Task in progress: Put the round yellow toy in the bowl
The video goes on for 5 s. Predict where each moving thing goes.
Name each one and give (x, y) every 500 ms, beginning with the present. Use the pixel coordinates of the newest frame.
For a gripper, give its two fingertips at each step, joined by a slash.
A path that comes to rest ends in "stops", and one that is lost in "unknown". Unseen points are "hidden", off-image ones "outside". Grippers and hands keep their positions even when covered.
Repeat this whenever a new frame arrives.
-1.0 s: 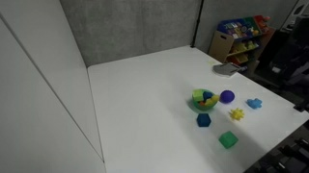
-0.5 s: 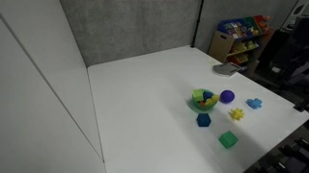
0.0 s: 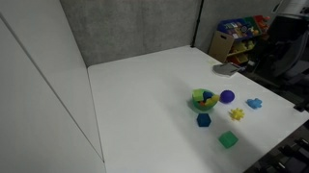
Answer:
yellow spiky ball: (237, 114) (237, 114) (237, 114) (237, 114) (237, 114) (237, 114) (237, 110) (237, 106) (237, 100) (233, 86) (220, 82)
gripper: (264, 72)/(249, 73) (248, 75)/(232, 78) (247, 83)/(234, 89) (246, 85)/(233, 91) (248, 95)/(235, 101) (246, 104)/(234, 109) (244, 110)/(232, 116) (241, 112)/(234, 115) (241, 99)/(236, 101) (237, 85)/(232, 86) (223, 80)/(218, 82)

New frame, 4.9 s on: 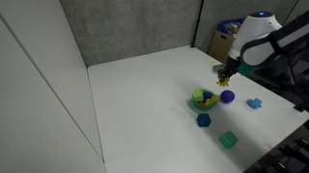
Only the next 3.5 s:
yellow spiky ball: (223, 81) (213, 83) (210, 87) (208, 90) stops
gripper: (227, 80)/(222, 82) (217, 82)/(212, 84) (212, 89)/(208, 91) (215, 88)/(205, 93) (217, 81)/(206, 87) (228, 72)/(215, 78) (247, 64)/(234, 69) (276, 58)/(262, 62)

